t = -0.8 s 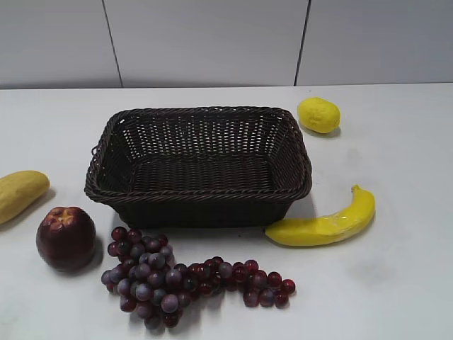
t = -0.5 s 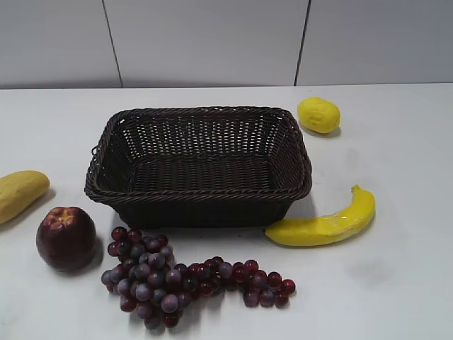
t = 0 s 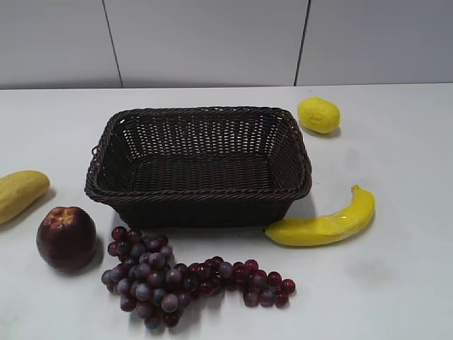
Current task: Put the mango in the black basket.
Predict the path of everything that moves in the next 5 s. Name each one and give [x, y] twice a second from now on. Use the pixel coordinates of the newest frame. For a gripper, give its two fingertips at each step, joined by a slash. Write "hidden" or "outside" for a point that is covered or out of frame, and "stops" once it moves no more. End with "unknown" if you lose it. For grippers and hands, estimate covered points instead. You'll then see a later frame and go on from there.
yellow-orange mango: [14, 196] [14, 196] [14, 196] [14, 196] [14, 196] [14, 196] [15, 198] [32, 174] [70, 113] [109, 58] [184, 137]
robot's left gripper: outside outside outside outside outside outside/[16, 198] [12, 194]/[27, 221] [4, 195]/[16, 220] outside/[8, 125] [122, 51]/[125, 87] [194, 132]/[194, 163]

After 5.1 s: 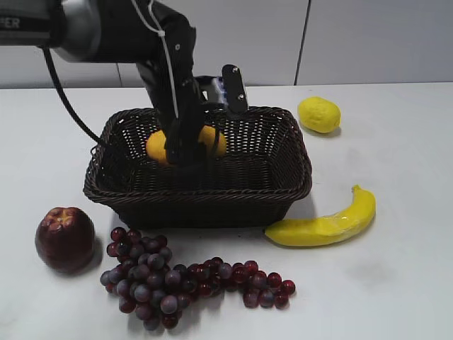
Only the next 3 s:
yellow-orange mango: [186, 145] [198, 162] [202, 169] stops
robot's left gripper: [197, 139]/[197, 169] [210, 158]/[209, 187] [210, 147]/[209, 182] [103, 53]/[122, 86] outside outside outside

